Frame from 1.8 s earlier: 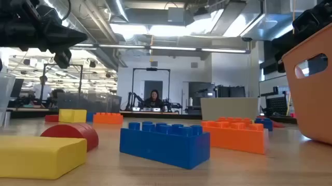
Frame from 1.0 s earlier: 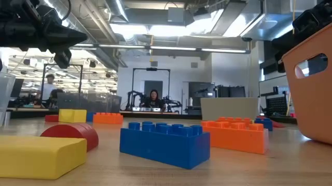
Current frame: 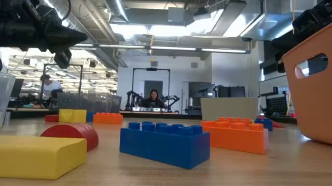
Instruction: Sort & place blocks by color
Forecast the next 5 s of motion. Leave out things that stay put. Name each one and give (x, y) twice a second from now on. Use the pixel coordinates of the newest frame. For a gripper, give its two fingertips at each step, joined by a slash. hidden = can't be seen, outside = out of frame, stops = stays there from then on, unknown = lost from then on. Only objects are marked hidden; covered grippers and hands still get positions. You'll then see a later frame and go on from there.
robot's left gripper: (86, 37)/(86, 37) (86, 37)/(86, 37) (86, 37)/(86, 37) (86, 37)/(86, 37) (86, 37)/(86, 37) (86, 37)/(86, 37) (86, 37)/(86, 37) (86, 37)/(86, 37) (86, 37)/(86, 37) (86, 37)/(86, 37) (90, 28)/(90, 28)

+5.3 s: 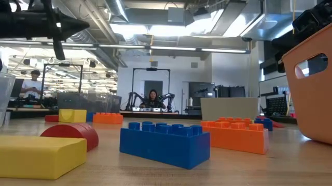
orange toy brick: (108, 118) (108, 118) (108, 118) (108, 118) (108, 118) (114, 113) (130, 55) (92, 73) (90, 96) (91, 104) (91, 113)
robot's left gripper: (89, 24)/(89, 24) (94, 26)/(96, 13) (109, 66)/(101, 61) (119, 110)/(106, 116) (116, 120)/(103, 123) (119, 115)/(114, 117) (129, 50)/(130, 50) (93, 77)/(97, 77) (90, 101)/(96, 101) (91, 105)/(97, 106) (88, 104)/(99, 105)

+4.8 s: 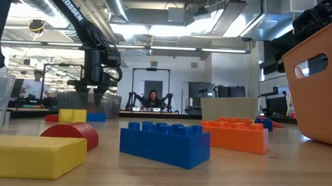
orange toy brick: (234, 124) (234, 124) (234, 124) (234, 124) (234, 124) (234, 124) (234, 124) (234, 124) (232, 124) (229, 124) (227, 123)
robot's left gripper: (87, 105)/(97, 106) (103, 82)/(114, 80) (126, 38)/(132, 27) outside outside (127, 1)/outside stops
robot's right gripper: (272, 43)/(271, 44) (272, 43)/(271, 44) (272, 43)/(271, 44) (272, 43)/(271, 44) outside outside outside/(240, 2) (237, 64)/(240, 73) (229, 105)/(236, 108) (236, 122)/(242, 123) (234, 122)/(240, 122)

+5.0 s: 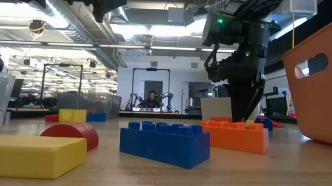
orange toy brick: (227, 123) (224, 123) (206, 78) (195, 60) (191, 69) (187, 71) (187, 72) (186, 72) (171, 53) (144, 19) hidden
robot's left gripper: (127, 1)/outside (127, 1)/outside (131, 9)/outside (151, 63)/(159, 45) (170, 76)/(179, 56) (176, 77)/(186, 56) (175, 80)/(184, 61) (177, 76)/(181, 67) (173, 66)/(176, 60) (135, 17)/(135, 11) outside
robot's right gripper: (234, 122)/(240, 122) (234, 121)/(235, 121) (218, 76)/(219, 80) (205, 64)/(207, 69) (201, 73)/(203, 79) (199, 76)/(201, 81) (198, 75)/(200, 80) (196, 74)/(198, 79) (238, 71)/(237, 79) (228, 24)/(227, 45) outside

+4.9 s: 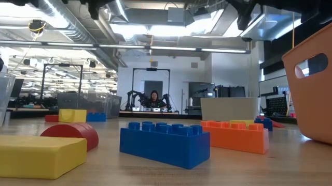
orange toy brick: hidden (123, 14) (107, 44) (98, 85) (98, 102) (96, 106) stops
robot's left gripper: outside outside (101, 40)/(104, 39) (97, 89)/(100, 89) (97, 94)/(102, 94) (115, 56)/(120, 51) outside outside stops
robot's right gripper: outside outside outside outside/(216, 0) outside outside outside outside outside/(213, 14) outside/(208, 21) (209, 57)/(223, 73)

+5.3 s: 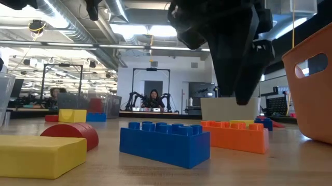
orange toy brick: (235, 137) (235, 137) (235, 137) (233, 123) (218, 65) (215, 26) (190, 11) (183, 10) stops
robot's left gripper: outside outside outside outside outside (132, 0)/outside (170, 2)/outside outside outside (178, 3)/(172, 1) (183, 3)/(178, 2)
robot's right gripper: (223, 94)/(239, 103) (238, 122)/(253, 125) (239, 144)/(254, 141) (251, 125)/(252, 123) (228, 74)/(229, 77) (219, 20)/(217, 34) (188, 6)/(185, 21) (190, 7)/(187, 23) (189, 6)/(186, 23) stops

